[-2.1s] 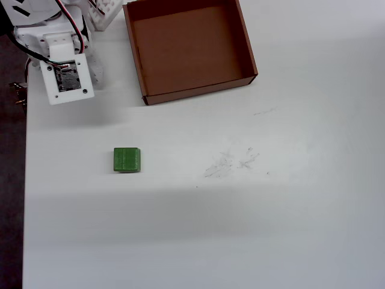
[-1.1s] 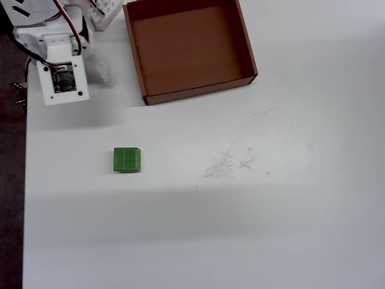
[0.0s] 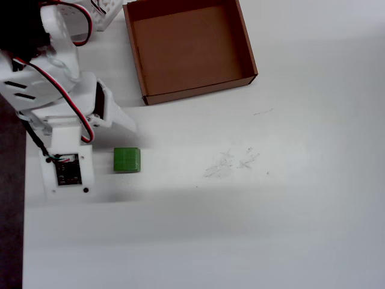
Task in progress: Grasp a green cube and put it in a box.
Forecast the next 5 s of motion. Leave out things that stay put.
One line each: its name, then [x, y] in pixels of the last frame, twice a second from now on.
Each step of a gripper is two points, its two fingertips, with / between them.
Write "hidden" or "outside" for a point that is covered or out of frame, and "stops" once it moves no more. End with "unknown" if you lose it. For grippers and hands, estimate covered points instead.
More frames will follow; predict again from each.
green cube: [127, 160] [127, 160] [127, 160] [126, 160] [125, 158] [125, 155] hidden hidden hidden hidden [165, 61]
gripper: [89, 149]/[116, 163] [100, 170]/[124, 186] [110, 172]/[130, 186] [115, 174]/[126, 181] [117, 174]/[123, 178] [113, 165]/[118, 169] [128, 116]/[135, 119] [156, 68]/[163, 68] [159, 75]/[169, 75] [156, 88]/[172, 91] [94, 112]/[95, 112]

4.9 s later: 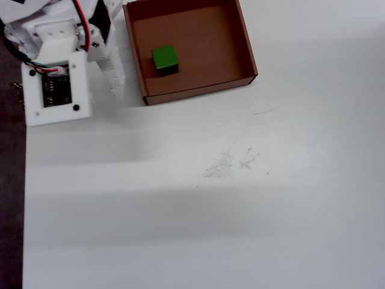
gripper: [111, 110]/[115, 111] [79, 88]/[81, 88] [80, 81]/[80, 81] [81, 82]/[90, 85] stops

